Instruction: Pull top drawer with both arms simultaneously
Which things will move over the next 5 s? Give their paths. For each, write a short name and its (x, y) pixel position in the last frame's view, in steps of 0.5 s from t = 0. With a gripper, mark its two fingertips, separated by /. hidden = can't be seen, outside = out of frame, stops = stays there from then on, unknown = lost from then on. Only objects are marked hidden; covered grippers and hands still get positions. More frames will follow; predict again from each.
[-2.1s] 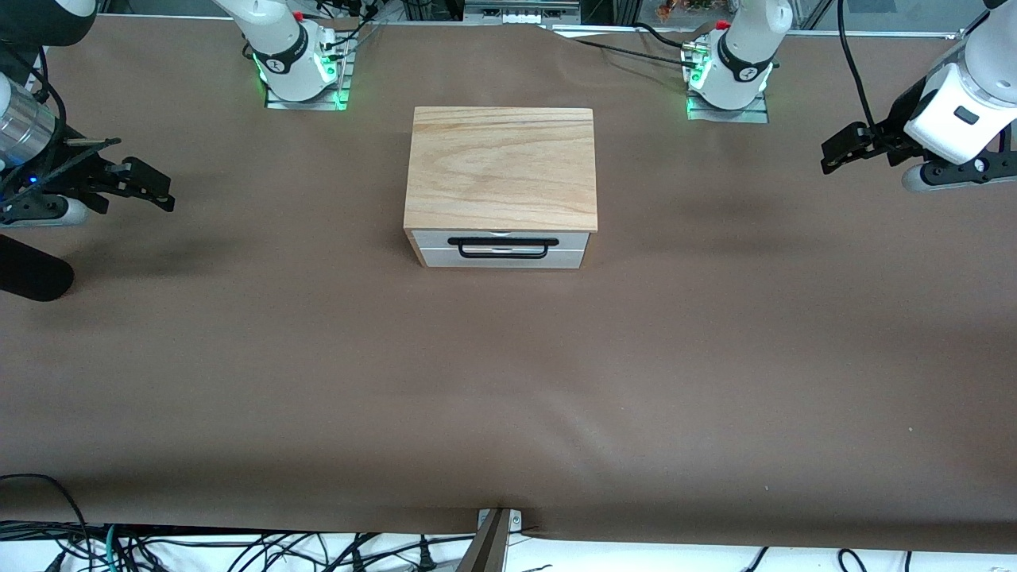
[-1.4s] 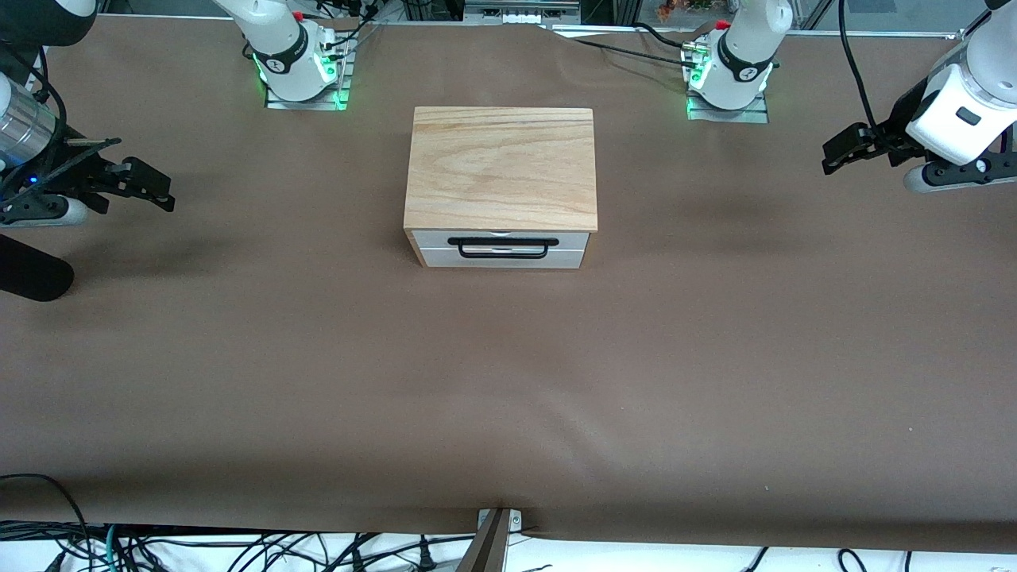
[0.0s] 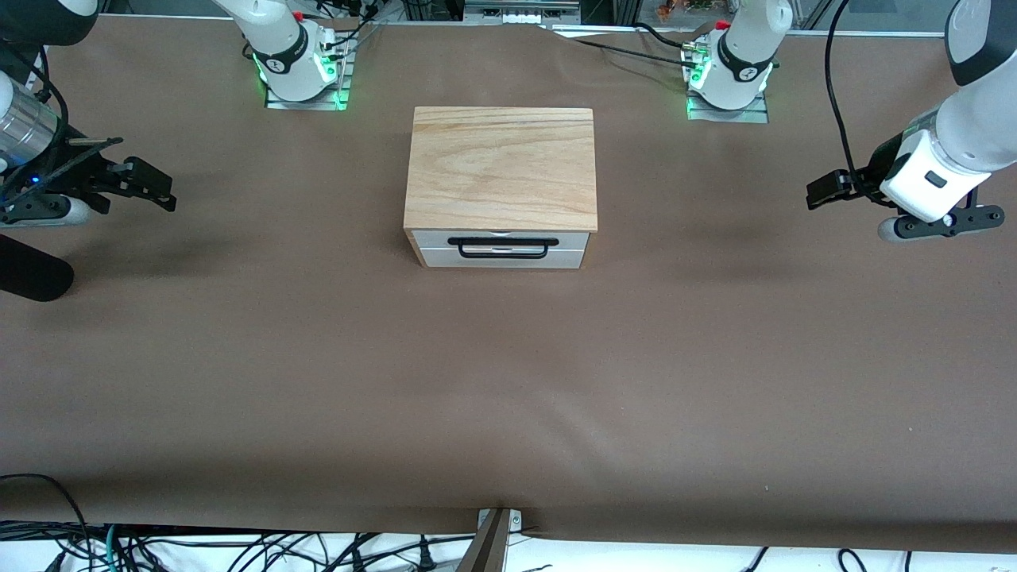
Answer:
robot's left gripper: (811, 202)/(868, 195) (797, 238)/(851, 232) (756, 261)/(801, 255) (698, 261)/(730, 260) (653, 265)/(671, 272) (614, 258)/(622, 276) (566, 251)/(571, 274) (538, 242)/(540, 261) (536, 246)/(539, 261) (531, 251)/(532, 256) (531, 251)/(532, 255)
robot's right gripper: (110, 208)/(170, 206) (137, 213)/(192, 210) (228, 215)/(267, 203) (319, 234)/(337, 213) (398, 257)/(400, 232) (447, 260)/(444, 237) (464, 254)/(463, 240) (473, 250)/(472, 243) stops

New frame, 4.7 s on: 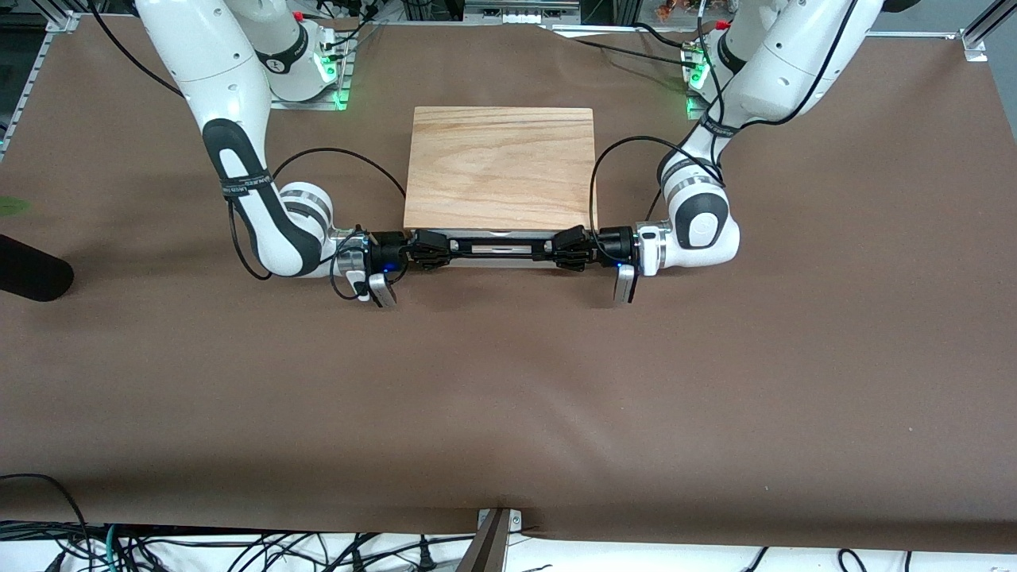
wooden drawer with white front and black handle: (501, 181) (501, 181) (501, 183) (501, 184) (501, 185) (501, 187) (501, 188) (501, 191) (501, 200) (501, 206) (501, 212)
robot's left gripper: (531, 251)/(532, 255) (532, 251)/(532, 256) (533, 252)/(533, 256) (533, 257)/(533, 261) (533, 259)/(533, 263) (532, 260)/(533, 263) (532, 260)/(532, 263) (532, 260)/(532, 263) (533, 273)/(533, 276) (533, 278)/(534, 281) (534, 286)/(534, 289)
robot's right gripper: (473, 250)/(472, 246) (473, 251)/(473, 247) (474, 252)/(474, 249) (474, 257)/(474, 254) (474, 258)/(474, 255) (474, 258)/(474, 255) (473, 259)/(473, 255) (473, 259)/(473, 256) (473, 273)/(473, 270) (473, 278)/(473, 275) (473, 286)/(473, 283)

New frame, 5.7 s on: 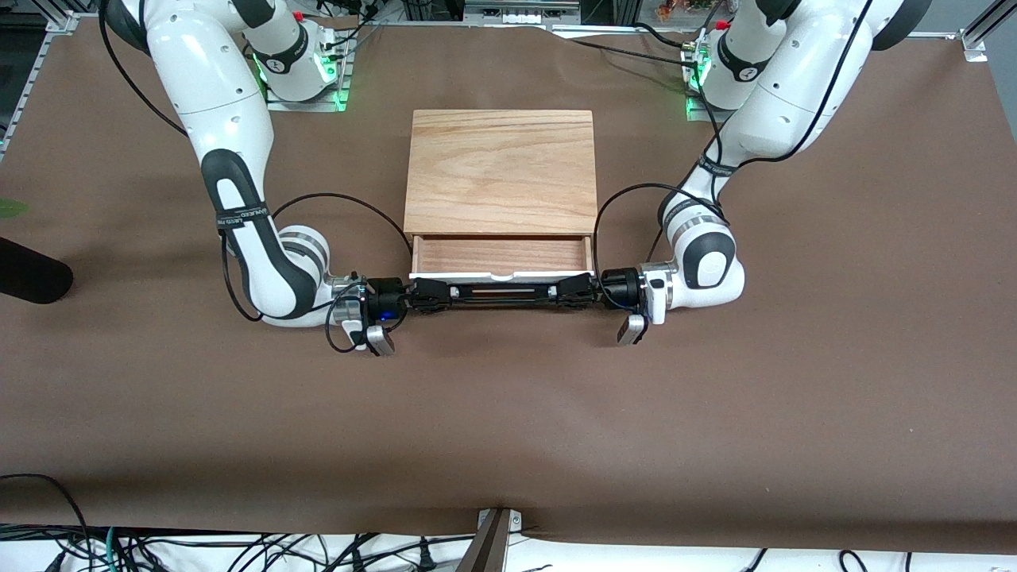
wooden drawer with white front and black handle: (501, 221) (501, 231) (501, 239) stops
robot's left gripper: (534, 295)/(534, 299) (535, 305)/(535, 308) (542, 316)/(542, 319) (546, 318)/(545, 321) (555, 319)/(554, 324) (583, 309)/(586, 317) (616, 303)/(626, 315) (656, 263)/(683, 276) (703, 215)/(741, 232) (774, 186)/(827, 201) (793, 182)/(848, 197)
robot's right gripper: (473, 295)/(473, 292) (473, 305)/(473, 302) (471, 315)/(470, 312) (442, 339)/(436, 327) (426, 341)/(422, 326) (408, 338)/(412, 321) (342, 327)/(362, 301) (245, 278)/(285, 255) (136, 230)/(192, 207) (100, 181)/(162, 175) (87, 188)/(150, 185)

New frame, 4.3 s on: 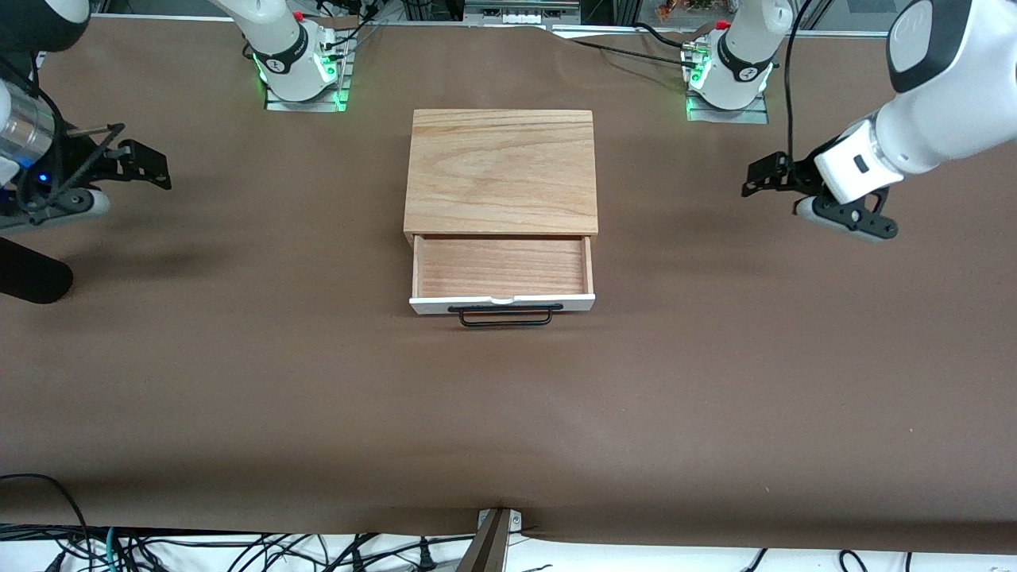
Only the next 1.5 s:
robot's left gripper: (746, 191)/(794, 208) (790, 186)/(844, 201) (798, 173)/(854, 182) (823, 159)/(884, 164)

